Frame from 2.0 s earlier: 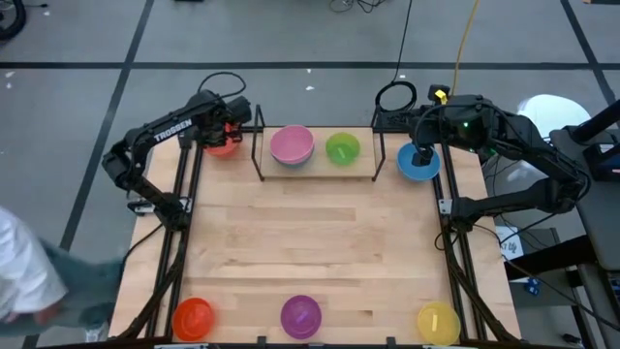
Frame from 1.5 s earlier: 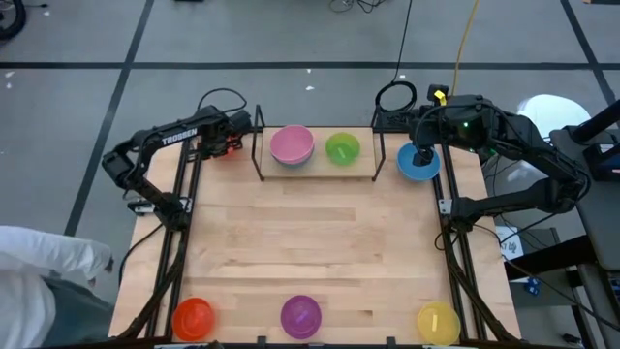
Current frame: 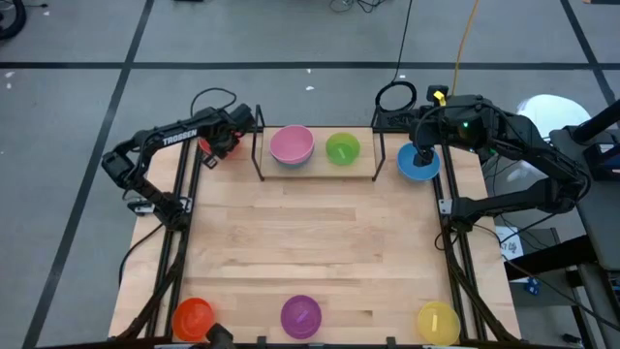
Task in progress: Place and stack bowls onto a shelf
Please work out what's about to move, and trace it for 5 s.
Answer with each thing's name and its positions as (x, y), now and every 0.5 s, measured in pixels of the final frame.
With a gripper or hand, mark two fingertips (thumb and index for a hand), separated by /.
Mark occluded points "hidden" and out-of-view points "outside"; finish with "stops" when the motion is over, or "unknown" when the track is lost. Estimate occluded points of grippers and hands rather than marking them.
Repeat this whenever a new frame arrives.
red bowl: (221, 140) (221, 140) (221, 140) (221, 140) (220, 138) (220, 138) (220, 139) (216, 140) (208, 140) (193, 116) (194, 87)
hand on the left: outside outside outside outside outside outside outside outside outside (85, 317)/(105, 309) (64, 301)/(89, 292)
hand on the right: outside outside outside outside outside outside outside outside outside (64, 320)/(106, 333) (42, 303)/(99, 314)
robot's left gripper: (224, 152)/(228, 148) (219, 151)/(224, 149) (218, 150)/(223, 152) (214, 153)/(217, 157) (207, 157)/(209, 161) (214, 152)/(215, 157) (216, 152)/(217, 156) (215, 154)/(216, 158) (217, 156)/(217, 156) (210, 134)/(210, 134) (211, 102)/(211, 102)

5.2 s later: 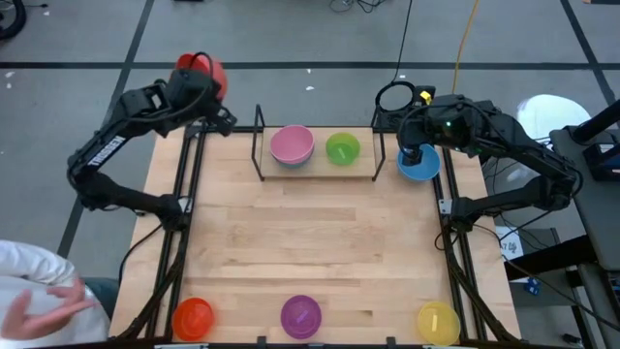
red bowl: (201, 79) (264, 95) (292, 135) (291, 144) (288, 144) stops
hand on the left: (50, 290)/(78, 280) (51, 293)/(77, 280) (41, 302)/(58, 302) (66, 262)/(72, 244) outside outside outside outside outside outside outside
hand on the right: (28, 292)/(94, 302) (28, 294)/(91, 304) (16, 297)/(36, 285) (57, 253)/(108, 252) (58, 254)/(94, 254) (60, 255)/(81, 256) outside outside outside outside (109, 87)/(118, 93)
robot's left gripper: (222, 99)/(223, 99) (274, 123)/(275, 124) (296, 149)/(296, 150) (295, 159)/(295, 159) (292, 160)/(292, 160) (292, 158)/(293, 161) (284, 150)/(285, 153) (266, 127)/(268, 131) (250, 120)/(252, 123) stops
robot's right gripper: (389, 122)/(390, 115) (390, 122)/(391, 115) (390, 123)/(392, 115) (391, 123)/(392, 116) (391, 123)/(392, 116) (391, 123)/(392, 116) (391, 123)/(392, 116) (398, 124)/(401, 117) (406, 149)/(410, 144) (411, 164)/(414, 159) (414, 177)/(417, 173)

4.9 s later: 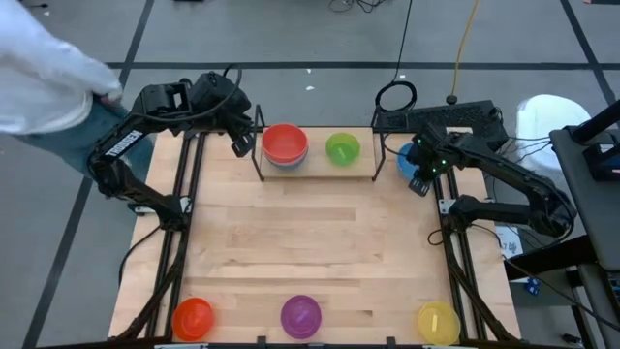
blue bowl: (418, 162) (418, 162) (418, 162) (420, 155) (423, 133) (412, 90) (353, 91) (304, 111) (297, 124) (292, 131) (289, 134)
hand on the right: (107, 99)/(116, 105) (119, 41)/(127, 47) (122, 15)/(131, 23) outside outside outside outside outside outside outside outside
robot's right gripper: (415, 177)/(417, 173) (412, 179)/(415, 174) (406, 179)/(408, 175) (408, 177)/(408, 177) (418, 151)/(418, 151) (405, 115)/(405, 115) (345, 114)/(345, 114) (310, 135)/(310, 135) (300, 151)/(300, 151) (299, 149)/(299, 149) (296, 150)/(295, 146)

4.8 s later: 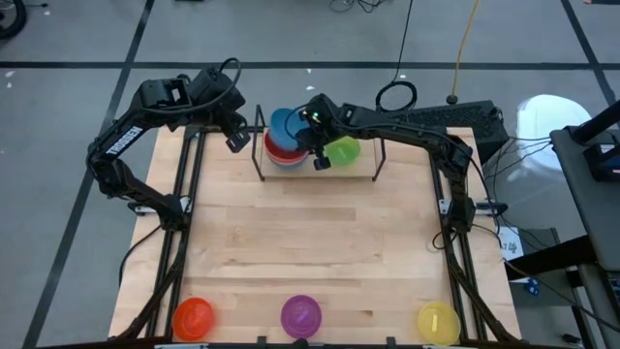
robot's left gripper: (241, 118)/(243, 121) (241, 119)/(243, 122) (236, 123)/(238, 126) (245, 149)/(246, 152) (247, 197)/(248, 200) (269, 225)/(270, 227) (268, 249)/(271, 255) (277, 274)/(279, 280) (281, 283)/(283, 290) (287, 293)/(289, 300) (291, 302)/(293, 309)
robot's right gripper: (297, 148)/(296, 146) (296, 151)/(294, 144) (299, 142)/(297, 132) (327, 113)/(328, 102) (361, 105)/(364, 92) (372, 110)/(374, 98) stops

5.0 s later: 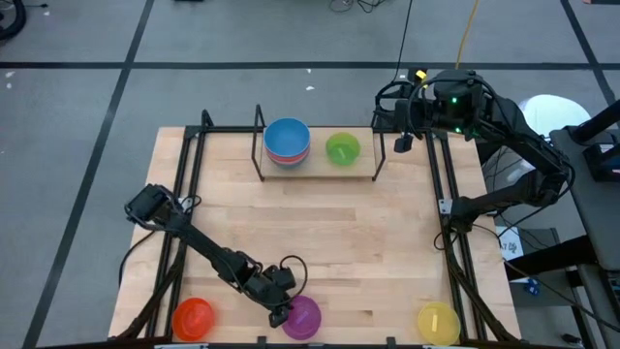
purple bowl: (301, 317) (298, 316) (313, 278) (336, 194) (341, 140) (346, 142) stops
robot's left gripper: (292, 302)/(293, 309) (296, 302)/(296, 302) (311, 261)/(311, 261) (335, 166)/(335, 166) (335, 126)/(335, 126) (343, 130)/(343, 131) (341, 122)/(341, 122) (338, 127)/(338, 127) (337, 128)/(337, 128) (336, 129)/(339, 133) (343, 121)/(345, 126)
robot's right gripper: (375, 109)/(377, 97) (375, 109)/(377, 97) (379, 108)/(381, 96) (391, 105)/(395, 92) (393, 105)/(396, 91) (393, 105)/(396, 91) (393, 105)/(396, 92) (393, 105)/(396, 92) (393, 105)/(396, 92) (393, 108)/(396, 95) (394, 112)/(397, 99)

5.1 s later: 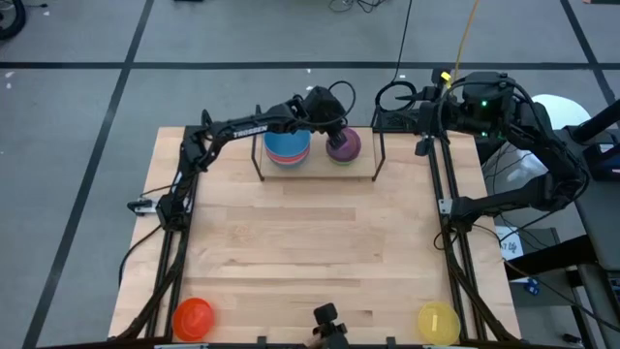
robot's left gripper: (343, 122)/(346, 127) (345, 122)/(345, 122) (345, 127)/(345, 127) (338, 128)/(339, 128) (301, 173)/(301, 174) (285, 188)/(285, 190) (280, 190)/(280, 192) (280, 190)/(280, 191) (280, 190)/(280, 191) (280, 190)/(280, 191) (279, 199)/(279, 200)
robot's right gripper: (394, 112)/(397, 99) (394, 112)/(397, 99) (394, 112)/(397, 99) (399, 116)/(402, 103) (418, 133)/(420, 121) (423, 184)/(421, 173) (433, 230)/(429, 221) (432, 264)/(429, 257) (432, 289)/(429, 282) (435, 303)/(432, 295) (431, 311)/(427, 303)

